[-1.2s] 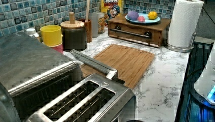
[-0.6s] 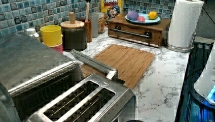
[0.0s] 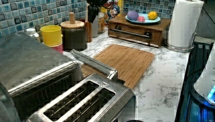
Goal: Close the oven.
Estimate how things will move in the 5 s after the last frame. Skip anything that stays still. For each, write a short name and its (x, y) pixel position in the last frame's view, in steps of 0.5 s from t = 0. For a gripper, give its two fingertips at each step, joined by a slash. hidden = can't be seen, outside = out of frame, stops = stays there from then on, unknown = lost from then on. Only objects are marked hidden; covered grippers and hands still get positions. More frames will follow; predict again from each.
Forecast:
glass oven door with metal handle: (85, 72) (85, 72) (85, 72) (85, 72) (85, 72) (85, 72) (85, 72) (85, 71) (84, 69) (81, 66) (77, 63)
black robot gripper: (90, 23)/(92, 22) (96, 36)/(97, 35) (96, 47)/(97, 46) (95, 59)/(97, 58) (95, 62)/(96, 61) (94, 63)/(95, 62) (93, 63)/(95, 62) (93, 61)/(94, 60) (91, 57)/(93, 56) (86, 52)/(87, 51) (77, 47)/(78, 46)

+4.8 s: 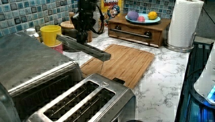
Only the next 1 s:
glass oven door with metal handle: (79, 64) (74, 62) (63, 61)
black robot gripper: (80, 48)/(81, 47) (72, 45)/(74, 45) (56, 43)/(58, 43)

